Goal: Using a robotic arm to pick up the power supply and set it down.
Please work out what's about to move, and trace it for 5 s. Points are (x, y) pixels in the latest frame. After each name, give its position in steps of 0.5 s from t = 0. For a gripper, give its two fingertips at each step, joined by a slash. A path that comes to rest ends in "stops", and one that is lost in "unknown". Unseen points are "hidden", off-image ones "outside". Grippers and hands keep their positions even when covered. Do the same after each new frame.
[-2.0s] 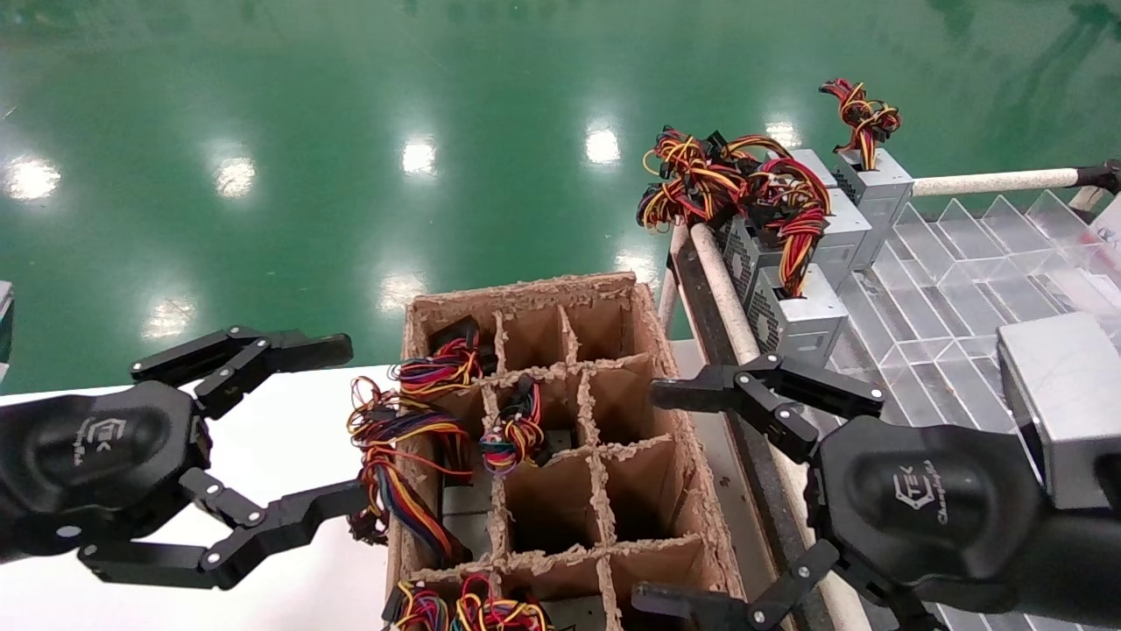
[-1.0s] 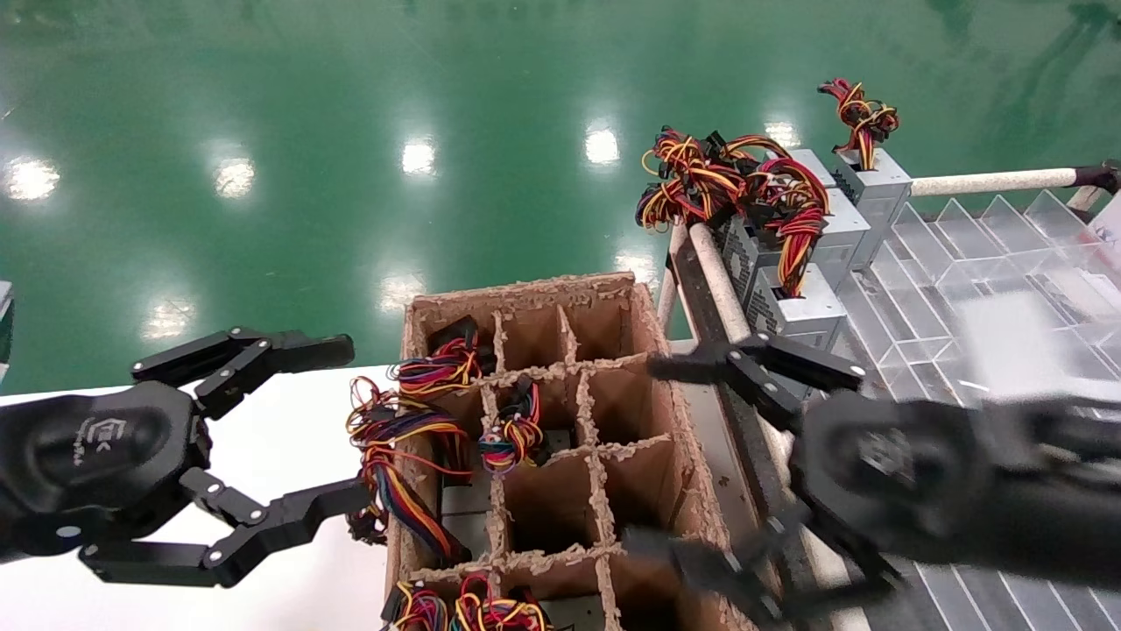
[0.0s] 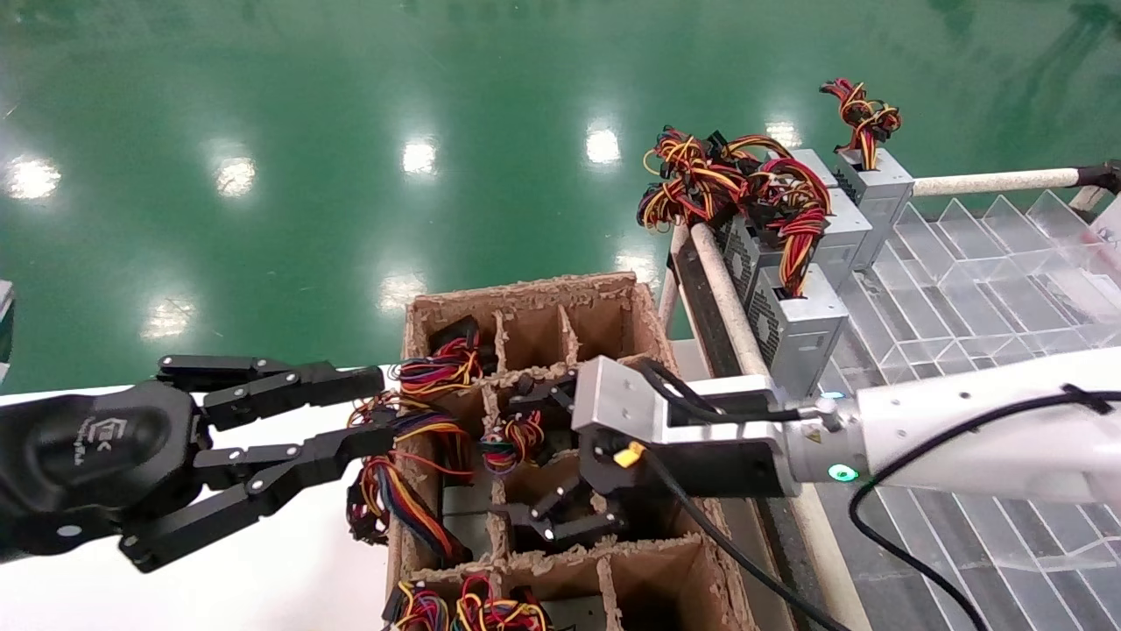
grey power supply with coloured cables: (532, 442) (532, 442) (532, 442) (541, 404) (552, 353) (603, 256) (751, 167) (927, 174) (921, 280) (893, 287) (866, 293)
robot's left gripper: (384, 439)/(377, 371) (388, 413)/(386, 393) stops
robot's right gripper: (507, 528)/(519, 439) (499, 492)/(511, 431) (500, 468)/(505, 441) (506, 426)/(509, 406) (525, 323)/(527, 301) (603, 197)/(598, 170) (796, 57)/(792, 29) (1006, 54)/(1006, 27) (1003, 178)/(1003, 158) (949, 196)/(949, 178) (902, 225)/(901, 208)

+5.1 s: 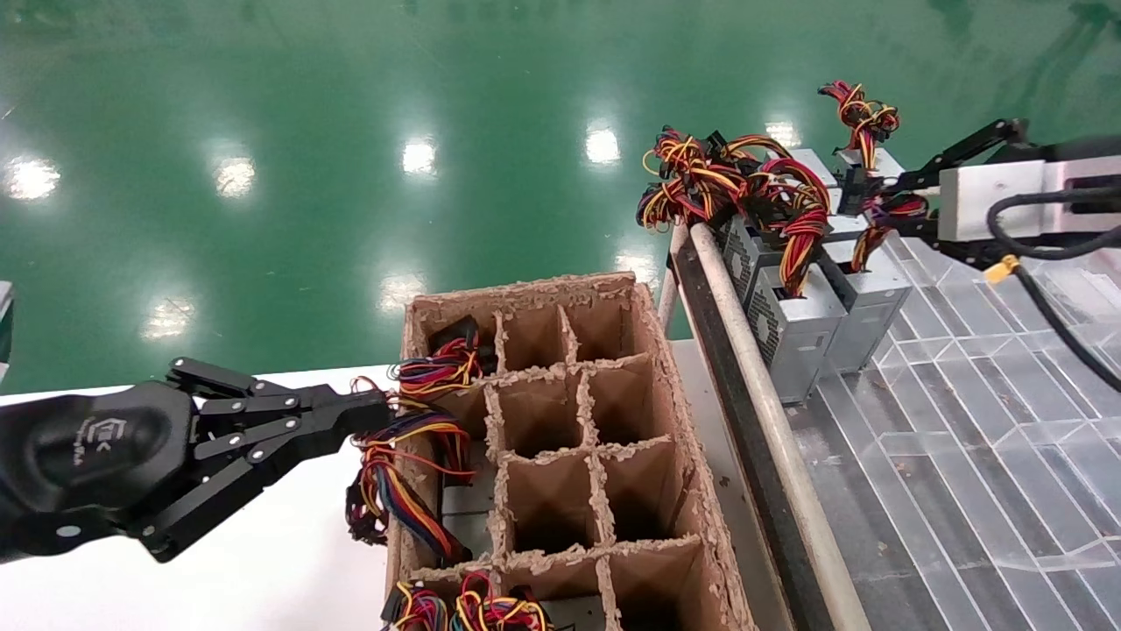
robot's left gripper: (388, 406)/(387, 399) (388, 406)/(387, 399) (388, 406)/(387, 399) (388, 406)/(387, 399) (388, 406)/(387, 399) (388, 407)/(386, 397) (387, 424)/(382, 383) (378, 457)/(368, 359) (365, 481)/(353, 345) stops
robot's right gripper: (894, 232)/(894, 215) (880, 243)/(879, 227) (876, 240)/(876, 212) (854, 245)/(857, 179) (794, 306)/(801, 211) (723, 397)/(730, 291) (674, 482)/(683, 361) (650, 575)/(656, 426) (652, 628)/(652, 457) (651, 622)/(652, 453) (650, 618)/(652, 451)

